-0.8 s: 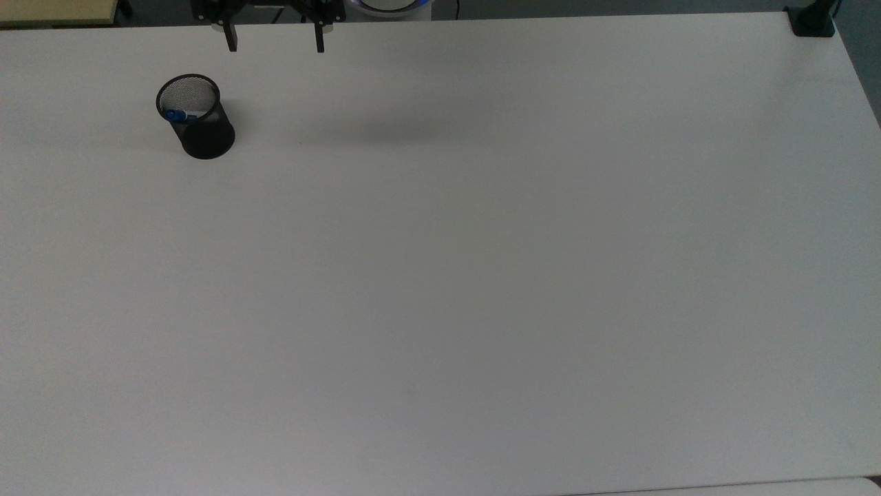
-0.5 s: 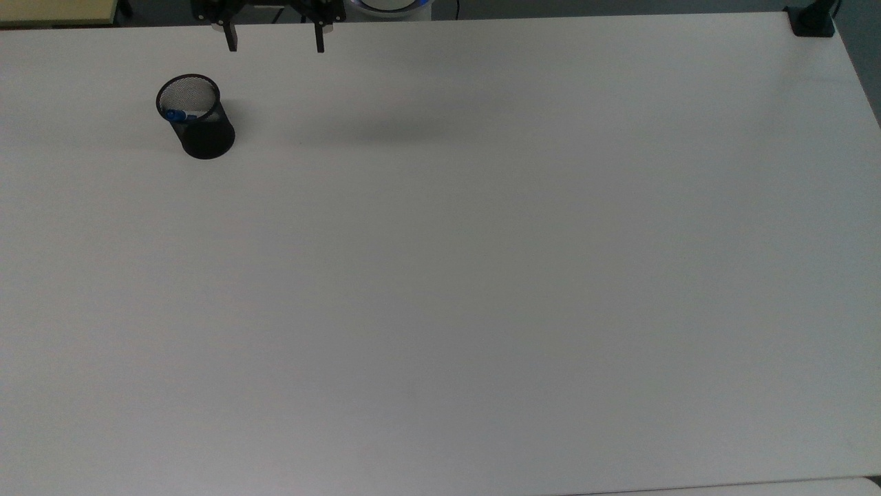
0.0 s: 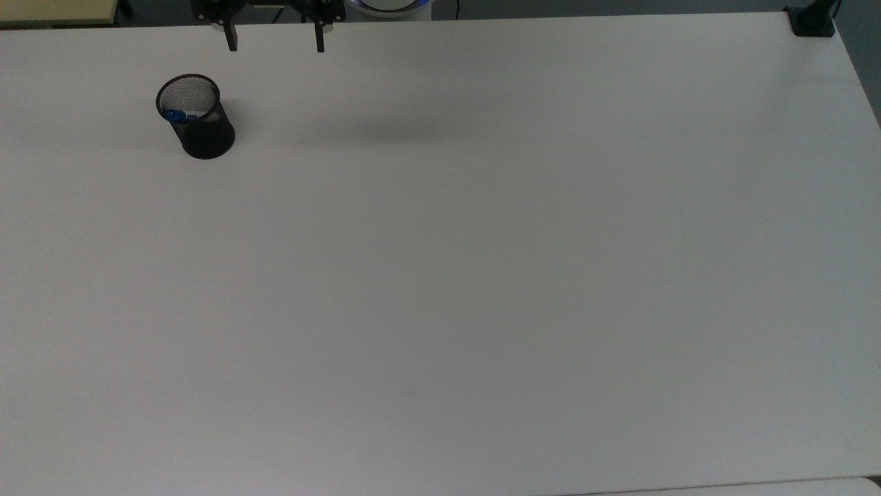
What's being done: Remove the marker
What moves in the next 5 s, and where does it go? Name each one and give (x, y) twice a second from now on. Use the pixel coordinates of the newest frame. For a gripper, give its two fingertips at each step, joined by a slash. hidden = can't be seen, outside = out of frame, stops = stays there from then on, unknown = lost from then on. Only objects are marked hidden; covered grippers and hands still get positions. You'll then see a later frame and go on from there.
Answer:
blue and white marker: (193, 120) (193, 120) (193, 120) (193, 120) (193, 120) (193, 120) (188, 118) (157, 51) (220, 34) (303, 82) (367, 151)
gripper: (239, 48)/(318, 49) (186, 14)/(263, 4) (135, 44)/(205, 38) (139, 78)/(199, 77) (155, 107)/(203, 109) (170, 120)/(195, 121) (175, 120)/(186, 121) (130, 47)/(143, 47) (205, 32)/(218, 30) (314, 107)/(326, 105) (375, 180)/(387, 179)

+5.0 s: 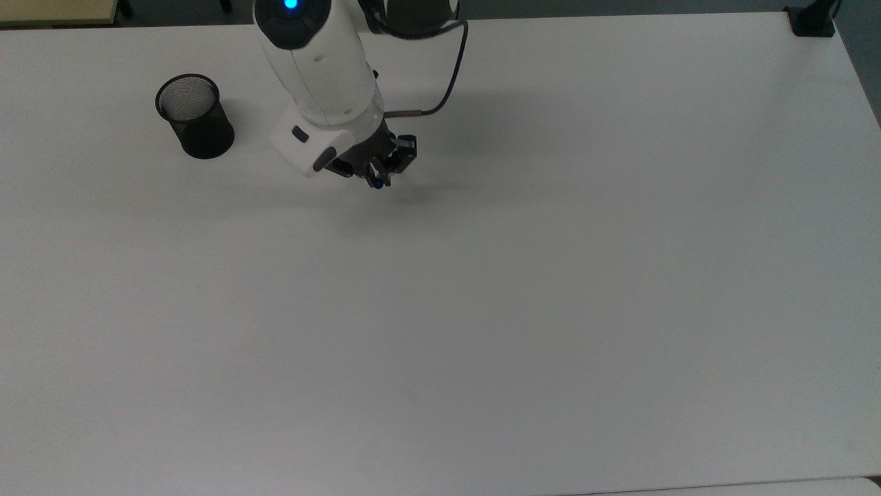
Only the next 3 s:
blue and white marker: (370, 154) (399, 190) stops
gripper: (377, 183)/(389, 182) (399, 223)/(410, 223) (390, 226)/(421, 227) (332, 161)/(399, 166) (246, 27)/(319, 39) (235, 22)/(311, 30) (227, 34)/(305, 41)

